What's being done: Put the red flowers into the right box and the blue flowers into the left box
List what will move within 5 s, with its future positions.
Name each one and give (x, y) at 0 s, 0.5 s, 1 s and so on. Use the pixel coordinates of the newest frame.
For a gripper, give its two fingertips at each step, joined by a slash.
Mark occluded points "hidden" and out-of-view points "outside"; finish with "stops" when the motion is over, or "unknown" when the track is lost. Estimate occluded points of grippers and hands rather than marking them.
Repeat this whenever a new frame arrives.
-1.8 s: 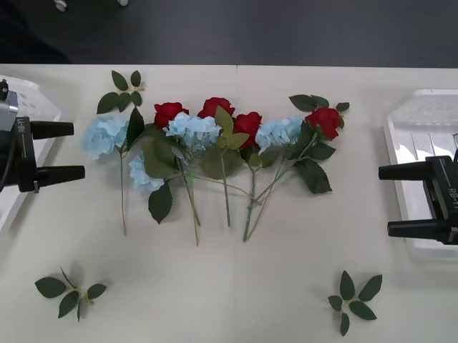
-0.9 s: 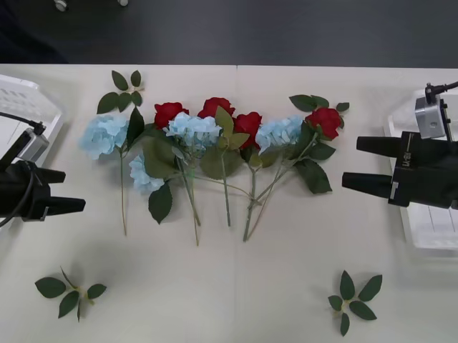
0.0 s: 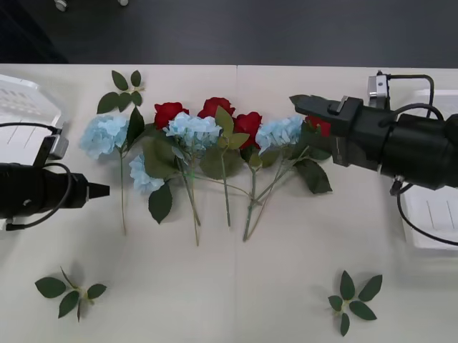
light blue hydrangea: (114, 145) (114, 145) (114, 145) (114, 145) (115, 145) (125, 143) (73, 111) hidden hidden (2, 117) (2, 117)
red rose: (316, 139) (316, 139) (316, 139) (315, 138) (316, 136) (316, 138) (316, 143) (328, 137) (347, 125) (400, 90) hidden
robot's left gripper: (107, 190)/(76, 191) (121, 179)/(87, 177) (130, 177)/(95, 174) (134, 175)/(100, 174) (133, 180)/(116, 179) (133, 178)/(133, 178) (96, 152)/(96, 152) outside outside outside outside
robot's right gripper: (297, 105)/(306, 136) (316, 160)/(341, 185) (309, 140)/(338, 169) (304, 138)/(327, 166) (311, 135)/(333, 162) (306, 138)/(329, 164) (310, 143)/(326, 160) (324, 148)/(324, 149) (339, 125)/(339, 125) (397, 89)/(398, 89) outside

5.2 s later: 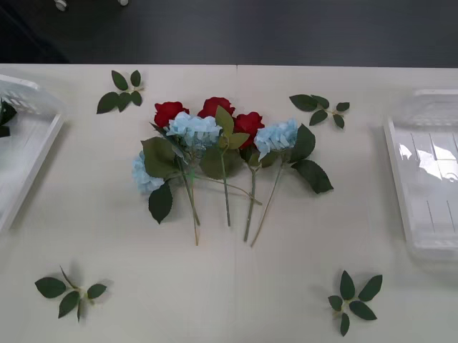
light blue hydrangea: (200, 149) (200, 149) (200, 149) (200, 149) (200, 149) (200, 149) (201, 149) (202, 149) (194, 136) (188, 126) hidden
robot's left gripper: (6, 129)/outside (75, 114)/(47, 136) (142, 163)/(105, 177) (177, 180)/(137, 186) (203, 180)/(164, 185) (204, 164)/(168, 171) (210, 180)/(178, 184) (199, 182)/(196, 182) (197, 176)/(196, 176) (148, 142)/(148, 142) (25, 123)/(25, 123)
robot's right gripper: outside outside outside (407, 155)/outside (308, 174)/(350, 168) (260, 179)/(299, 176) (262, 174)/(298, 181) (259, 184)/(295, 191) (254, 187)/(288, 199) (268, 183)/(302, 198) (273, 191)/(304, 203)

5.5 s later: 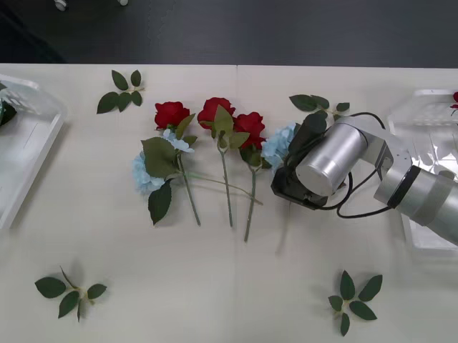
light blue hydrangea: hidden hidden (1, 121) (32, 134) (42, 141) stops
light blue hydrangea: (296, 159) (319, 112) (338, 68) (396, 40) (350, 57) (246, 101) (193, 120) (153, 120) (111, 116) (113, 120) (114, 122)
robot's left gripper: outside outside outside outside (35, 132)/(6, 136) (70, 154)/(51, 144) (117, 187)/(111, 154) (138, 207)/(139, 165) (159, 215)/(162, 177) (162, 204)/(164, 185) (175, 199)/(175, 189)
robot's right gripper: (289, 196)/(290, 197) (306, 157)/(306, 157) (327, 126)/(327, 126) (362, 108)/(362, 107) (325, 132)/(325, 132) (246, 155)/(246, 155) (216, 162)/(216, 162) (169, 160)/(169, 160) (143, 160)/(143, 159) (147, 163)/(147, 162) (147, 163)/(147, 162)

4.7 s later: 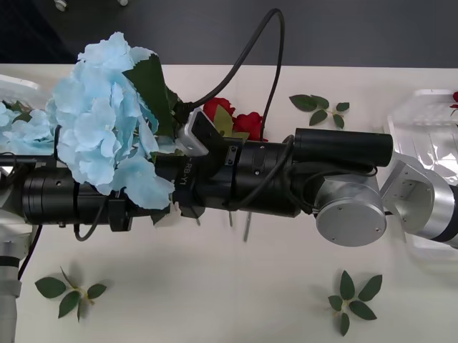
light blue hydrangea: (114, 121) (114, 122) (114, 121) (99, 85) (59, 77) (2, 87) hidden hidden hidden hidden hidden
robot's left gripper: (170, 204)/(171, 185) (178, 193)/(178, 193) (180, 193)/(180, 193) (169, 186)/(169, 186) (106, 175)/(106, 174) outside outside outside outside outside (28, 137)/(1, 163)
robot's right gripper: (147, 163)/(147, 162) (148, 162)/(148, 162) (148, 163)/(149, 160) (137, 167)/(160, 125) (225, 181)/(250, 144) (284, 183)/(304, 159) (269, 178)/(303, 179) (245, 184)/(282, 195) (259, 170)/(291, 185) (266, 170)/(297, 182) (260, 171)/(293, 176)

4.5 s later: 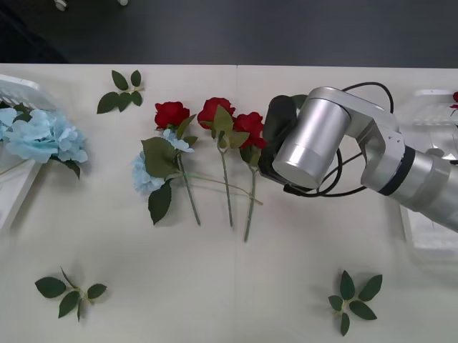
red rose: (252, 150) (252, 150) (252, 150) (252, 150) (252, 150) (252, 150) (252, 150) (253, 151) (262, 140) (285, 113) (328, 95)
light blue hydrangea: (163, 174) (163, 174) (163, 174) (163, 174) (163, 174) (163, 174) (163, 174) (164, 174) (164, 176) (151, 166) (120, 135)
robot's left gripper: outside (28, 137)/(1, 163) (86, 129)/(63, 165) (139, 142)/(118, 184) (165, 141)/(151, 185) (185, 151)/(174, 192) (202, 163)/(194, 201) (206, 160)/(198, 196) (204, 179)/(202, 184) (198, 178)/(198, 178) (155, 155)/(155, 155)
robot's right gripper: (266, 170)/(297, 182) (260, 171)/(293, 176) (253, 173)/(285, 177) (244, 177)/(275, 181) (239, 176)/(270, 179) (238, 181)/(268, 183) (241, 177)/(266, 179) (254, 178)/(254, 178) (263, 170)/(263, 170) (284, 146)/(284, 146) (334, 132)/(334, 132)

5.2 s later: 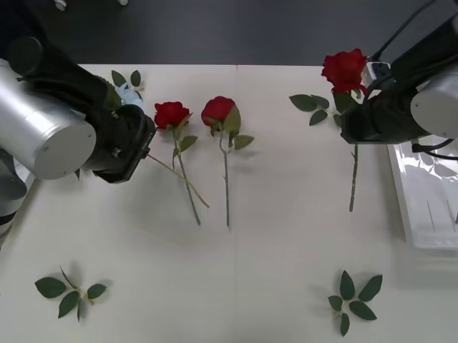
red rose: (349, 91) (425, 80) (457, 93) (456, 103) (456, 114) (421, 146) (435, 145) stops
light blue hydrangea: (105, 119) (47, 91) (18, 89) hidden hidden hidden hidden (3, 116) (6, 117) (9, 119) (11, 121)
robot's left gripper: (144, 151)/(144, 151) (61, 145)/(61, 145) (2, 142)/(1, 142) outside outside outside outside outside outside (58, 141)/(25, 157) (135, 157)/(99, 173)
robot's right gripper: (355, 134)/(355, 134) (423, 123)/(424, 123) outside outside outside outside outside (379, 139)/(410, 142) (301, 147)/(331, 148) (253, 155)/(280, 155) (234, 160)/(259, 160)

